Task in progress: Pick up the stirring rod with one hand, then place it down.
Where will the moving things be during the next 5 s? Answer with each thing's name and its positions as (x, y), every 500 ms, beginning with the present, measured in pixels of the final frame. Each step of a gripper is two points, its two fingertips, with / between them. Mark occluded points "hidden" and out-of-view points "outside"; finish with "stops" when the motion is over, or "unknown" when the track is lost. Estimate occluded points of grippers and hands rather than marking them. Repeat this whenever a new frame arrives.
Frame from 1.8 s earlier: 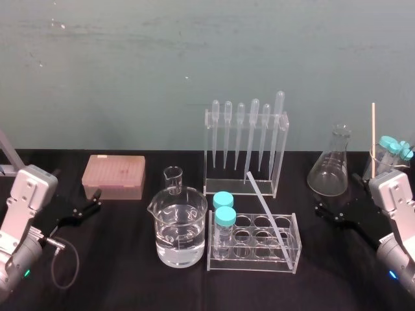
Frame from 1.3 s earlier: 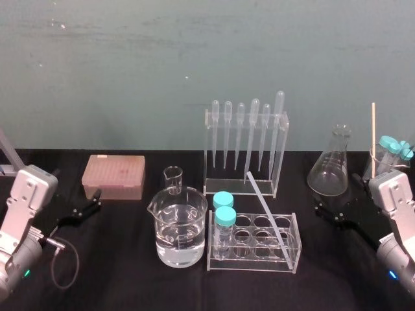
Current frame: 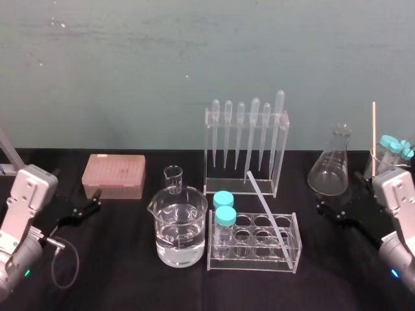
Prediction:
translucent white stirring rod: (270, 220) (270, 220) (270, 220) (270, 220) (270, 220) (270, 220) (271, 220) (274, 218) (278, 180) (282, 142) (292, 157)
robot's right gripper: (317, 193)/(352, 175) (289, 175)/(325, 149) (250, 190)/(279, 163) (243, 193)/(267, 174) (243, 193)/(267, 175) (244, 192)/(265, 176) (249, 188)/(260, 179) (256, 186)/(258, 184) (260, 168)/(262, 167) (273, 105)/(276, 103) (286, 126)/(289, 124)

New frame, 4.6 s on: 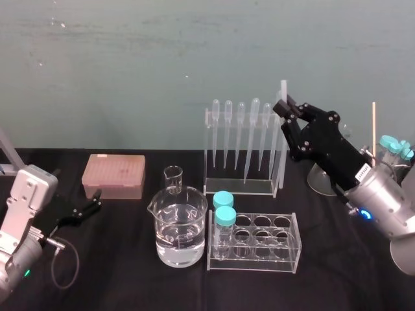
translucent white stirring rod: (283, 134) (292, 158) stops
robot's right gripper: (277, 101)/(280, 99) (288, 127)/(291, 125) stops

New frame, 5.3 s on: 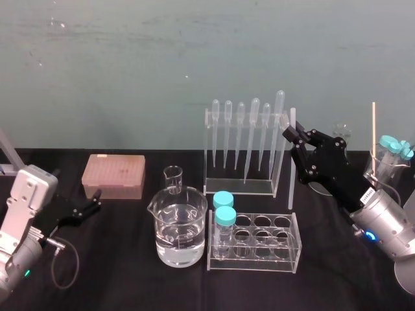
translucent white stirring rod: (292, 159) (287, 173) (281, 187) (276, 200) (274, 209) (272, 210) (270, 214) (269, 220) stops
robot's right gripper: (287, 127)/(289, 125) (284, 133)/(286, 130) (272, 156)/(274, 154) (264, 171)/(266, 168) (259, 179)/(261, 177) (260, 178)/(262, 176) (253, 181)/(264, 169) (248, 187)/(269, 164) (285, 147)/(315, 132) (310, 188)/(341, 177) (310, 188)/(341, 177)

